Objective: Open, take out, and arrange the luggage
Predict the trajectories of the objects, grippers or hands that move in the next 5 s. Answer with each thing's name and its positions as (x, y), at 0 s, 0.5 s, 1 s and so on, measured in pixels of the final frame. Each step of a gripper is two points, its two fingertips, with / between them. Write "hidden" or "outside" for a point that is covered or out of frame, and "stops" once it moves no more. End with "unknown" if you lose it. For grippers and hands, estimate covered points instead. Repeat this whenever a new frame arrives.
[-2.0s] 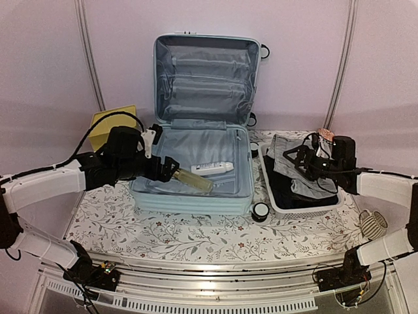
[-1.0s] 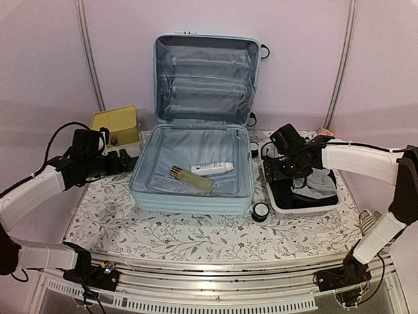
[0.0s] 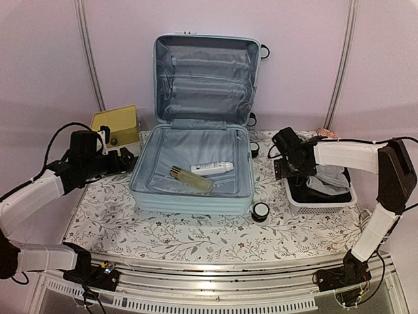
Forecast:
light blue suitcase: (199, 128) (199, 128) (199, 128) (199, 128) (199, 128) (201, 127) (206, 127) (214, 126) stops
yellowish bottle with gold cap: (192, 179) (192, 179) (192, 179) (192, 179) (192, 179) (196, 179) (201, 178) (211, 178) stops
white tube bottle: (212, 168) (212, 168) (212, 168) (212, 168) (212, 168) (215, 168) (220, 167) (229, 166) stops
robot's left gripper: (111, 161)/(133, 157) (112, 162)/(134, 158) (112, 164)/(134, 159) (107, 169)/(127, 162) (127, 177)/(140, 173) (138, 178)/(149, 176) (149, 177)/(155, 176) (160, 177)/(166, 176) (160, 177)/(176, 175) (142, 156)/(162, 154) (121, 161)/(142, 161)
robot's right gripper: (283, 172)/(308, 169) (277, 162)/(303, 158) (259, 144)/(282, 144) (245, 149)/(264, 153) (247, 153)/(262, 155) (243, 154)/(254, 155) (254, 155)/(257, 155) (264, 154)/(268, 155) (263, 150)/(277, 151) (258, 134)/(279, 135) (270, 133)/(291, 131)

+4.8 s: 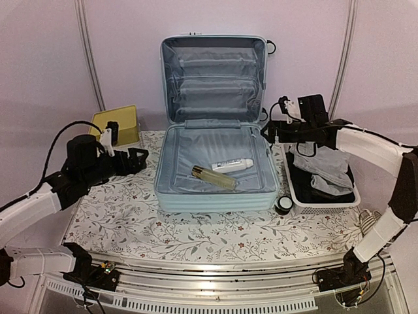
robot's left gripper: (128, 154)/(148, 153) (119, 161)/(139, 159) (119, 176)/(138, 172) (104, 181)/(113, 169) (114, 182)/(115, 172) (119, 180)/(119, 170) (121, 178)/(121, 169) (121, 175)/(121, 166) (123, 172)/(122, 163) stops
robot's right gripper: (262, 132)/(283, 132) (276, 133)/(297, 131) (284, 152)/(305, 149) (282, 150)/(303, 146) (281, 152)/(301, 147) (281, 151)/(301, 145) (281, 151)/(300, 145) stops

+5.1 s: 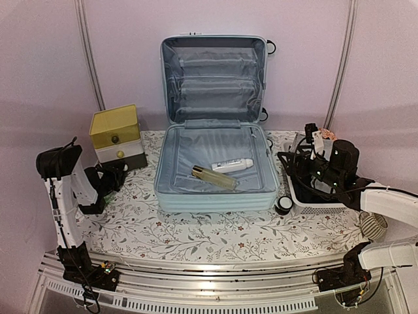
dark drawer with white knob: (123, 161) (125, 165) (126, 169) (127, 173) stops
robot's left gripper: (125, 169)/(124, 165) (127, 176)/(126, 171) (129, 185)/(129, 180) (131, 194)/(131, 185) (131, 200)/(129, 182) (129, 194)/(126, 175) (111, 177)/(115, 158) (131, 158)/(145, 149) (170, 150)/(184, 163) (190, 153)/(199, 175) (197, 161)/(202, 179)
robot's right gripper: (279, 154)/(298, 147) (279, 154)/(298, 147) (279, 154)/(298, 147) (279, 154)/(298, 147) (278, 154)/(297, 147) (277, 155)/(295, 148) (275, 154)/(293, 148) (269, 148)/(286, 141) (255, 154)/(271, 145) (255, 159)/(271, 149) (255, 159)/(271, 149)

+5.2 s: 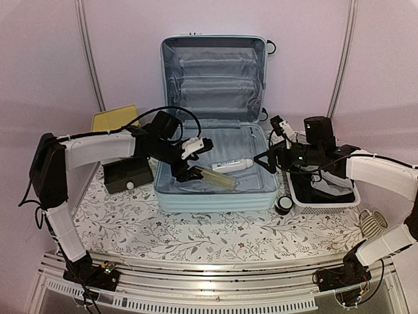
yellowish bottle with gold cap: (214, 177) (214, 177) (214, 177) (215, 177) (217, 177) (217, 179) (206, 177) (193, 173) (183, 170) (159, 162) (133, 162)
robot's left gripper: (197, 160)/(202, 178) (197, 161)/(200, 180) (201, 171)/(202, 188) (203, 169)/(203, 186) (207, 167)/(206, 184) (210, 177)/(209, 185) (200, 180)/(199, 190) (180, 170)/(182, 181) (169, 169)/(173, 180) (147, 162)/(153, 172) (119, 164)/(125, 173)

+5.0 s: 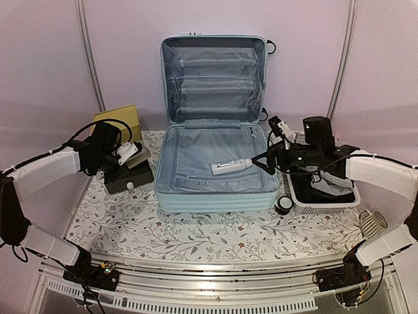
yellowish bottle with gold cap: (131, 162) (129, 164) (126, 167) (124, 168) (124, 170) (124, 172) (126, 172) stops
robot's left gripper: (118, 164)/(125, 173) (120, 165)/(126, 174) (120, 170)/(124, 180) (112, 166)/(116, 176) (113, 170)/(117, 179) (111, 157)/(120, 174) (110, 135)/(129, 152) (108, 155)/(130, 152) (123, 179)/(138, 168) (129, 185)/(139, 173) (131, 188)/(140, 174)
robot's right gripper: (253, 161)/(268, 150) (253, 160)/(268, 150) (253, 157)/(267, 147) (253, 158)/(267, 148) (253, 158)/(267, 148) (253, 158)/(267, 148) (254, 150)/(269, 142) (265, 149)/(285, 148) (273, 163)/(292, 163) (279, 173)/(299, 171) (281, 176)/(302, 172)

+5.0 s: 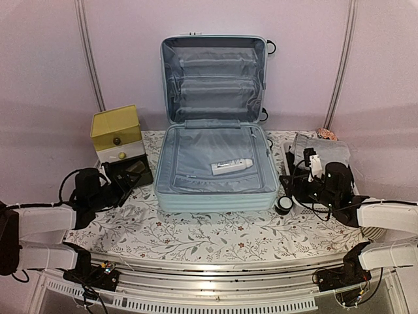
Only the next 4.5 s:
dark drawer with white knob: (128, 175) (128, 175) (128, 175) (128, 175) (127, 172) (126, 168) (126, 167) (125, 164) stops
robot's left gripper: (131, 189)/(140, 175) (132, 194)/(139, 180) (133, 195)/(135, 188) (126, 185)/(126, 185) (125, 179)/(125, 179) (124, 172)/(124, 172) (122, 179)/(122, 179) (120, 174)/(120, 174) (119, 171)/(119, 171) (119, 173)/(120, 169)

